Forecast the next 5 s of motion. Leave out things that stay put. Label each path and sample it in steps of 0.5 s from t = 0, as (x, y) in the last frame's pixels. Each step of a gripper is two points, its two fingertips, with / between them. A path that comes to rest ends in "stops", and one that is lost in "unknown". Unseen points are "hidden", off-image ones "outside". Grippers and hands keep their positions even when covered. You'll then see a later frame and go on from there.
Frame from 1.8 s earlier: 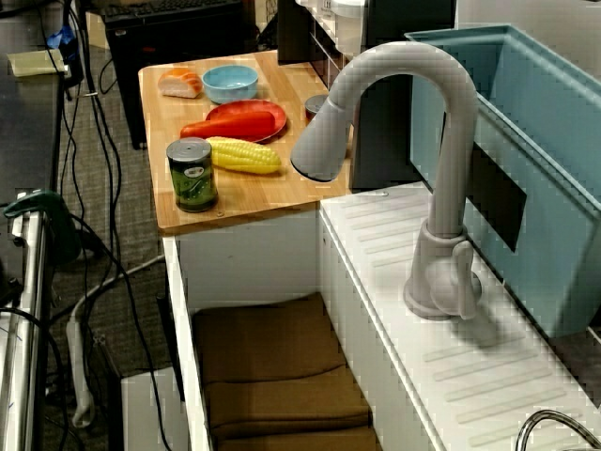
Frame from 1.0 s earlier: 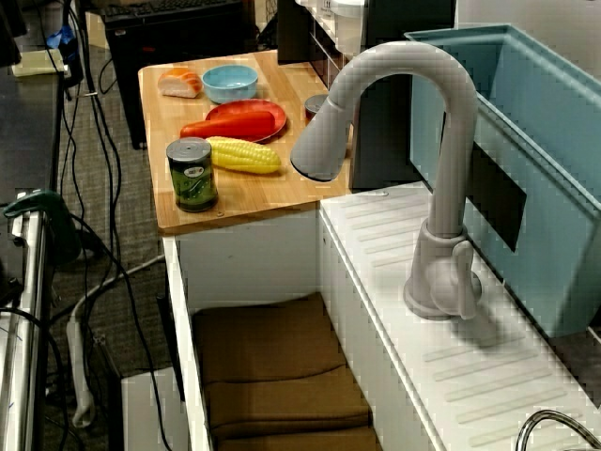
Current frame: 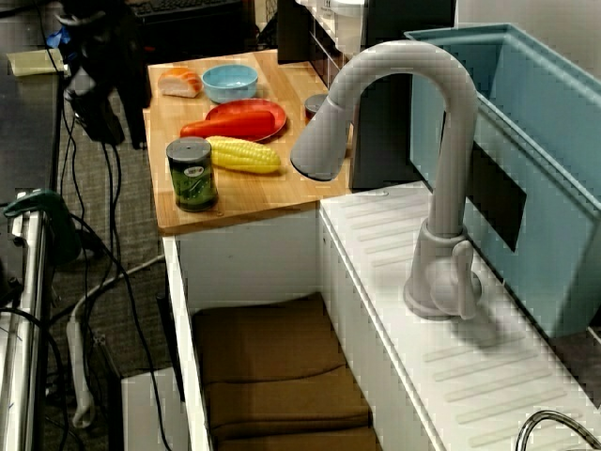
green can: (193, 175) (193, 175) (197, 173) (200, 171) (212, 172) (224, 174) (231, 176) (241, 180) (242, 180) (246, 180) (251, 182)
black robot gripper: (113, 141)/(140, 106) (139, 156)/(166, 122) (161, 161)/(187, 128) (165, 159)/(190, 126) (176, 168)/(200, 134) (186, 179)/(212, 145) (193, 187)/(220, 152) (196, 192)/(223, 156) (199, 190)/(226, 155) (206, 187)/(232, 152) (213, 187)/(239, 152)

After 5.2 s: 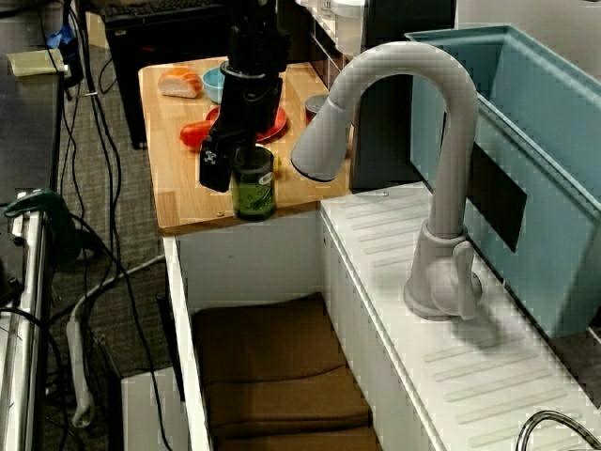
green can: (253, 183) (257, 182) (264, 179) (269, 180) stops
black robot gripper: (215, 189)/(240, 153) (220, 191)/(243, 154) (223, 187)/(246, 151) (224, 185)/(246, 148) (219, 181)/(240, 146) (212, 163)/(232, 129) (220, 149)/(241, 123) (229, 140)/(253, 121) (239, 140)/(258, 122) (248, 164)/(260, 139) (251, 168)/(261, 141)

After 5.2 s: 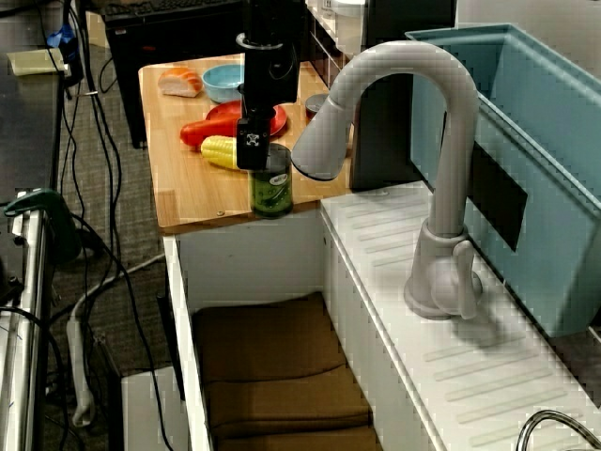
green can: (269, 180) (269, 180) (269, 180) (269, 180) (269, 181) (269, 181) (269, 182) (285, 282) (296, 322) (306, 326) (313, 326)
black robot gripper: (252, 169)/(261, 142) (252, 161)/(260, 135) (249, 150)/(258, 127) (246, 138)/(255, 121) (247, 141)/(256, 124) (249, 147)/(258, 129) (251, 153)/(259, 133) (252, 156)/(260, 136) (245, 164)/(253, 141) (235, 157)/(242, 134) (228, 147)/(235, 126)

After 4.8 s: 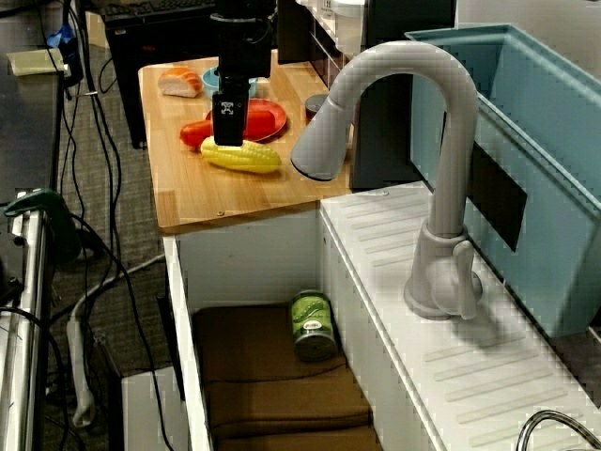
yellow corn cob: (241, 155) (241, 155) (241, 155) (241, 155) (241, 155) (241, 155) (241, 156) (241, 156) (240, 156) (245, 149) (251, 141)
black robot gripper: (228, 146)/(235, 126) (226, 147)/(236, 125) (221, 144)/(240, 122) (221, 142)/(243, 120) (222, 150)/(242, 127) (221, 160)/(238, 135) (220, 171)/(232, 143) (222, 171)/(230, 148) (222, 171)/(229, 148) (227, 164)/(234, 141) (233, 157)/(239, 134)

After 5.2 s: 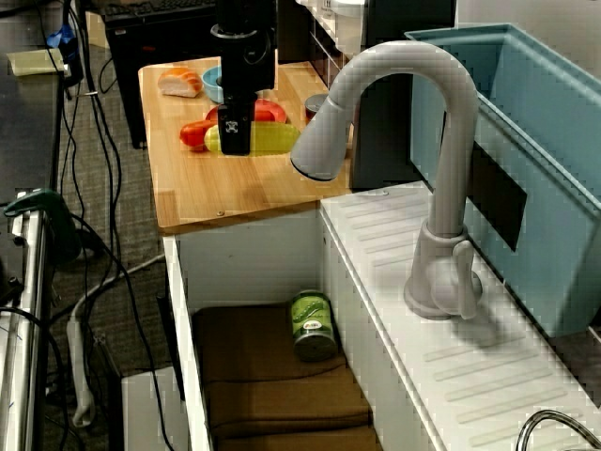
yellow corn cob: (253, 138) (251, 149) (250, 153) (248, 150) (271, 238) (287, 344) (286, 364) stops
black robot gripper: (235, 154)/(240, 132) (233, 165)/(240, 142) (231, 169)/(238, 146) (227, 167)/(234, 143) (225, 172)/(235, 147) (224, 172)/(237, 147) (223, 156)/(232, 131) (223, 149)/(227, 123) (225, 152)/(223, 123) (226, 157)/(220, 127) (223, 151)/(217, 122)

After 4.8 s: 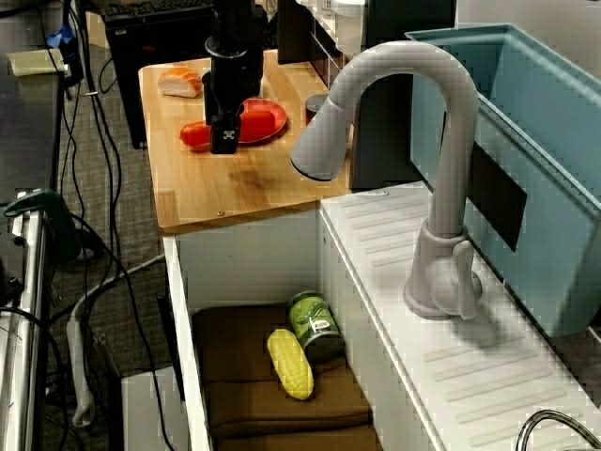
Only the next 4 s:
black robot gripper: (224, 153)/(217, 123) (223, 149)/(216, 120) (222, 145)/(215, 116) (222, 138)/(215, 112) (222, 133)/(214, 108) (225, 131)/(216, 106) (227, 131)/(218, 107) (227, 133)/(217, 109) (226, 137)/(216, 112)

